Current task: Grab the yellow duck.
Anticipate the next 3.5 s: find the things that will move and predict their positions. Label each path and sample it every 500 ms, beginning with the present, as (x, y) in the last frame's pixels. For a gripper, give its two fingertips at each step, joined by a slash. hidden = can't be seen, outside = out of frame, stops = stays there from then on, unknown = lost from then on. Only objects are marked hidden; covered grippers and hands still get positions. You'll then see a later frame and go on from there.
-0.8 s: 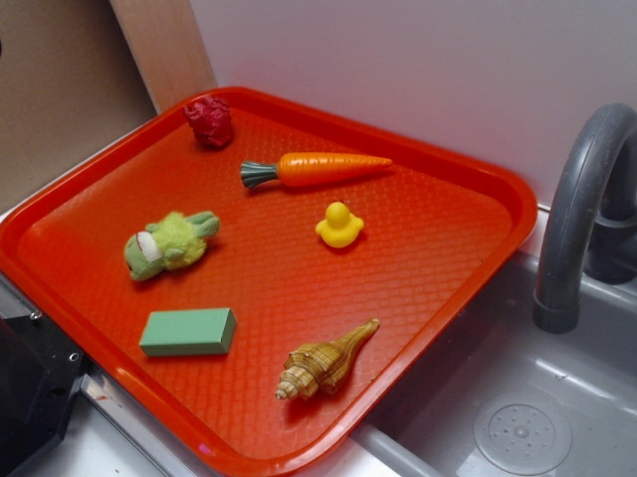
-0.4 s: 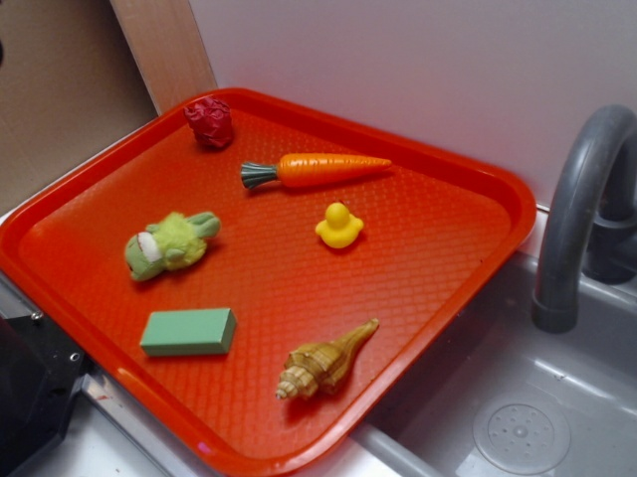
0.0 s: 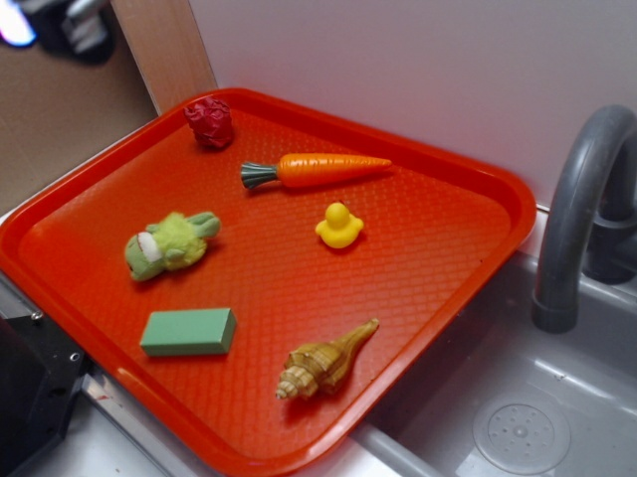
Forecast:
yellow rubber duck: (339, 227) (339, 227) (339, 227) (339, 227) (339, 227) (346, 224) (306, 148) (220, 58)
robot's right gripper: (39, 46)/(90, 60) (155, 46)/(242, 44) (240, 134)/(326, 133) (259, 189)/(334, 185) (291, 208)/(364, 199) (338, 227)/(383, 224) (309, 170)/(343, 175) (233, 48)/(260, 60)

